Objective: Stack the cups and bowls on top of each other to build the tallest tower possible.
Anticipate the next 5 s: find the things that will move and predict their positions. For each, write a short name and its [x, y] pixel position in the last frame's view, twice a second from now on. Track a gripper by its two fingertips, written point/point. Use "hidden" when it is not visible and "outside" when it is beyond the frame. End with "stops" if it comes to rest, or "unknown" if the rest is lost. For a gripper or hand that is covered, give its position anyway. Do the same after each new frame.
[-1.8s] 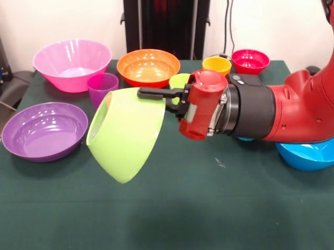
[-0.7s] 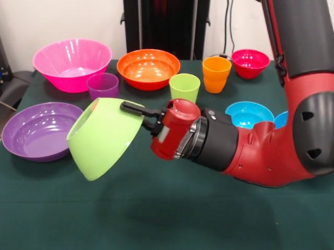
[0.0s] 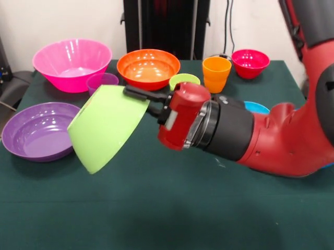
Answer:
light green bowl: [108, 126] [123, 111] [132, 102] [125, 101] [114, 97] [97, 89] [84, 84] [84, 83] [91, 87] [111, 94] [116, 95]
gripper: [124, 96]/[124, 96] [141, 72]/[141, 72] [150, 61]/[150, 61] [141, 59]/[141, 59] [130, 53]/[130, 53] [108, 46]/[108, 46] [95, 32]/[95, 32] [95, 36]/[95, 36] [102, 43]/[102, 43] [126, 55]/[126, 55] [124, 56]/[124, 56]

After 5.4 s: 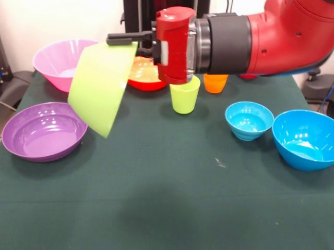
light green bowl: [102, 86] [93, 73] [114, 79] [130, 85] [130, 87] [125, 89] [146, 94] [141, 96] [145, 95] [142, 94] [137, 86]
gripper: [108, 46]/[108, 46] [100, 35]/[100, 35] [120, 41]/[120, 41] [136, 48]/[136, 48] [137, 53]/[137, 53] [134, 56]/[134, 56] [132, 71]/[133, 49] [132, 71]/[133, 49] [132, 66]/[134, 43] [134, 59]/[135, 35] [130, 54]/[131, 29]

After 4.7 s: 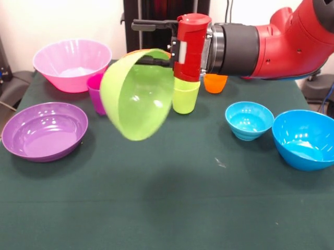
light green bowl: [137, 94] [136, 87] [126, 87] [106, 85] [93, 77] [95, 76] [104, 84] [109, 87] [103, 101] [90, 106] [92, 93]
gripper: [132, 55]/[133, 30] [126, 54]/[127, 29] [112, 50]/[111, 24] [96, 46]/[91, 18] [84, 38]/[78, 9] [89, 47]/[83, 19] [97, 52]/[90, 24] [100, 53]/[92, 26] [86, 70]/[76, 43] [75, 86]/[63, 61] [76, 55]/[65, 29]

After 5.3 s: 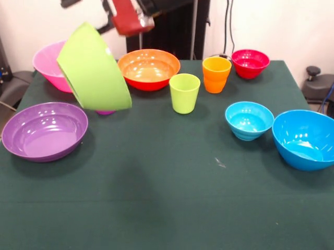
light green bowl: [93, 69] [95, 29] [96, 35] [101, 75] [105, 116] [106, 121] [106, 109] [96, 64] [79, 17] [82, 70] [107, 194]
shallow purple bowl: [45, 132] [45, 132] [45, 132] [45, 132] [45, 132] [45, 132] [45, 132] [45, 132] [45, 132] [45, 132] [38, 128]
gripper: [77, 35]/[65, 9] outside outside [83, 46]/[69, 22] [92, 92]/[79, 72] [95, 98]/[83, 79] [96, 94]/[83, 75] [82, 36]/[68, 11] outside outside outside

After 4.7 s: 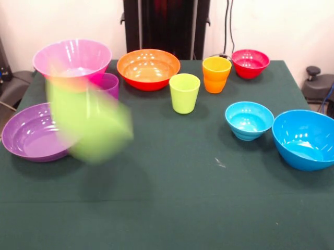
light green bowl: [88, 116] [120, 246] hidden hidden hidden hidden hidden hidden hidden hidden hidden
shallow purple bowl: [45, 132] [34, 125] stops
gripper: outside outside outside outside [8, 27]/outside [20, 30]/outside [52, 53]/[29, 40] [55, 88]/[37, 78] [69, 89]/[47, 80] [84, 78]/[60, 72] [77, 87]/[52, 81]

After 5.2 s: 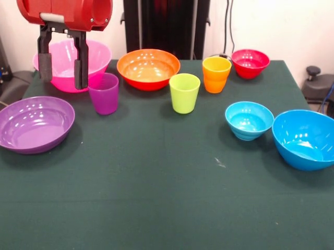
gripper: [77, 88]/[52, 82] [82, 90]/[57, 85] [83, 94]/[57, 88] [89, 95]/[62, 89] [84, 93]/[58, 88] [48, 90]/[23, 84] [44, 87]/[19, 81] [51, 82]/[25, 76] [96, 73]/[68, 66] [148, 49]/[119, 41] [136, 39]/[112, 31]

